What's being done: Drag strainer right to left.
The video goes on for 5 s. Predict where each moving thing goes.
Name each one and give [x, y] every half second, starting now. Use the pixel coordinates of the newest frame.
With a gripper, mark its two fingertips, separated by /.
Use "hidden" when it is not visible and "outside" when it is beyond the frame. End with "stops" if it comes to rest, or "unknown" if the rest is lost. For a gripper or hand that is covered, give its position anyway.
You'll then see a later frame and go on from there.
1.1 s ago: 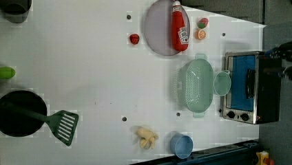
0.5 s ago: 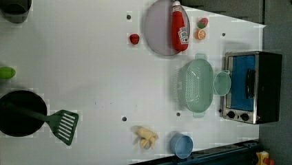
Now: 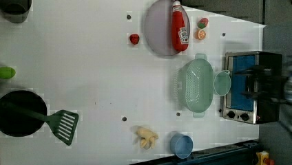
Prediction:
green plastic strainer: [195, 86] [195, 86] [195, 86] [189, 86] [185, 88] [176, 90] [170, 91] [162, 93] [153, 93] [138, 91] [123, 92]
black robot gripper: [235, 73]/[241, 93] [187, 87]/[192, 105] [185, 78]/[185, 97] [172, 77]/[173, 96] [168, 78]/[170, 97] [162, 82]/[166, 101] [158, 82]/[161, 102] [151, 83]/[153, 104] [141, 83]/[143, 104] [123, 81]/[126, 103] [106, 80]/[107, 104]

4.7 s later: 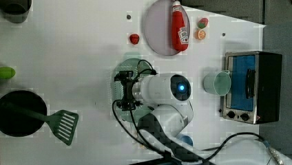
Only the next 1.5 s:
green plastic strainer: [130, 90] [117, 93] [107, 93] [109, 93]
black robot gripper: [114, 79]/[116, 102] [99, 81]/[100, 106] [89, 83]/[92, 109] [111, 93]/[120, 117]

